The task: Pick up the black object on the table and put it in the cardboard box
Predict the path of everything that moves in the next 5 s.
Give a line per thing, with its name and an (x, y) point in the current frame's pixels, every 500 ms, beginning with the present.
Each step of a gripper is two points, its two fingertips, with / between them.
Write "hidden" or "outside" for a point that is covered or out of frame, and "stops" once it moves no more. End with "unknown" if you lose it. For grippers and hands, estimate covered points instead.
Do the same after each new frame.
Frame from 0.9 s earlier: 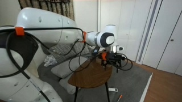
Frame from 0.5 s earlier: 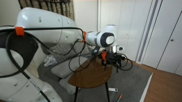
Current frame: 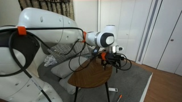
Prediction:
small black object: (90, 58) (90, 58) (90, 58) (90, 58) (90, 58) (90, 58) (90, 58) (90, 58) (90, 58) (90, 57) (90, 53)
gripper: (117, 72)/(106, 70) (103, 62)/(95, 61) (97, 59)/(90, 58) (97, 60)/(90, 58) (93, 60)/(88, 58) (91, 59)/(86, 56) (92, 60)/(88, 58) (91, 60)/(89, 59) (90, 60)/(89, 59) (90, 58)/(89, 58) (88, 55)/(87, 55)

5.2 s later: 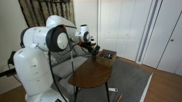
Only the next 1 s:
small black object: (90, 51) (103, 51) (109, 54)
gripper: (91, 53)/(90, 52) (104, 52)/(103, 51) (109, 54)/(107, 53)

